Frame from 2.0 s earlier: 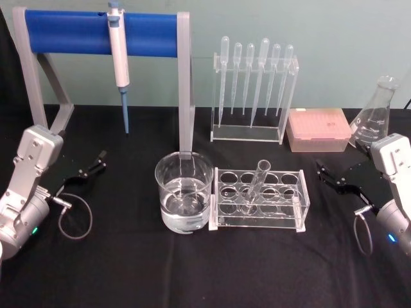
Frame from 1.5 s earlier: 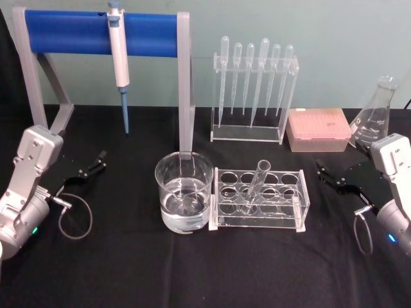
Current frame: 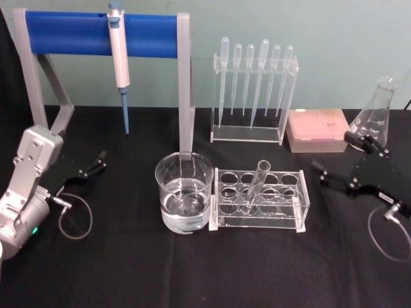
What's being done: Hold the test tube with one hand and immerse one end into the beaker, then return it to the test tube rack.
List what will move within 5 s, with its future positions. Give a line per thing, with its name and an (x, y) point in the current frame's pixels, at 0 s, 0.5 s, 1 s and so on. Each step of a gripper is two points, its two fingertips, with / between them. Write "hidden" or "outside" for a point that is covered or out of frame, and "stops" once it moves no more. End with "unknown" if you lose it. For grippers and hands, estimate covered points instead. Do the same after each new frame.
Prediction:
glass test tube: (256, 187) (256, 187) (256, 187) (256, 187) (256, 187) (256, 187) (256, 187) (257, 187) (258, 187) (263, 167) (265, 154)
robot's right gripper: (314, 170)/(344, 140) (295, 200)/(312, 161) (272, 203)/(291, 166) (258, 193)/(280, 159) (247, 194)/(269, 160) (242, 196)/(264, 162) (245, 189)/(261, 166) (252, 182)/(258, 173) (252, 182)/(257, 174) (255, 161)/(261, 152) (259, 145)/(265, 136)

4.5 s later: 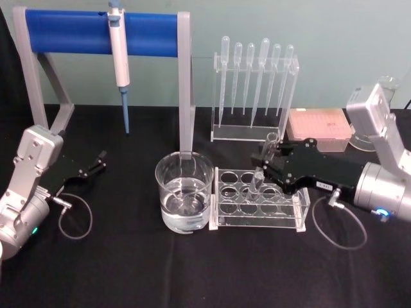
glass test tube: (263, 167) (265, 154) (268, 140) (269, 136) stops
robot's right gripper: (255, 161)/(261, 152) (259, 145)/(265, 136) (262, 130)/(268, 121) (263, 126)/(269, 117) stops

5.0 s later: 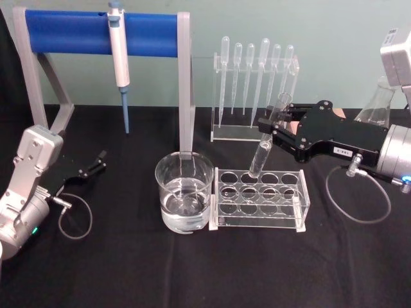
glass test tube: (270, 135) (270, 135) (270, 135) (270, 135) (270, 135) (270, 135) (270, 135) (270, 135) (270, 135) (267, 131) (256, 110)
robot's right gripper: (263, 127)/(269, 118) (263, 127)/(269, 118) (263, 127)/(269, 118) (263, 127)/(269, 118) (263, 127)/(269, 118) (263, 127)/(269, 118) (263, 127)/(269, 118) (263, 127)/(269, 118) (263, 127)/(269, 118) (263, 127)/(269, 118) (249, 101)/(255, 91)

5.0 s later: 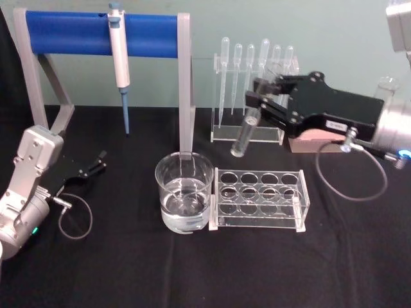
glass test tube: (256, 110) (211, 114) (195, 146) (189, 163) (191, 170) (191, 174) (191, 176) stops
robot's right gripper: (249, 101)/(255, 91) (202, 104)/(208, 95) (186, 137)/(192, 128) (179, 155)/(185, 146) (182, 164)/(187, 155) (182, 169)/(188, 160) (182, 172)/(187, 164) stops

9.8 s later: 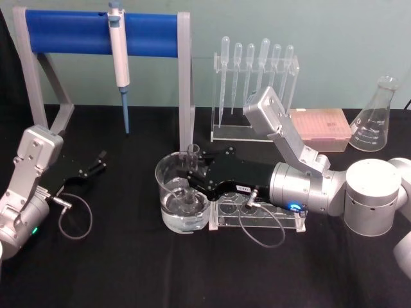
glass test tube: (191, 178) (191, 178) (191, 178) (191, 178) (189, 173) (189, 154) (207, 131) (244, 145) (266, 156) (264, 160) (262, 163)
robot's right gripper: (182, 173)/(187, 165) (182, 173)/(187, 165) (182, 173)/(187, 165) (182, 173)/(187, 165) (179, 171)/(184, 163) (177, 146)/(183, 137) (201, 122)/(207, 113) (246, 132)/(252, 123) (261, 149)/(267, 140) (257, 150)/(263, 141) (255, 154)/(262, 145)

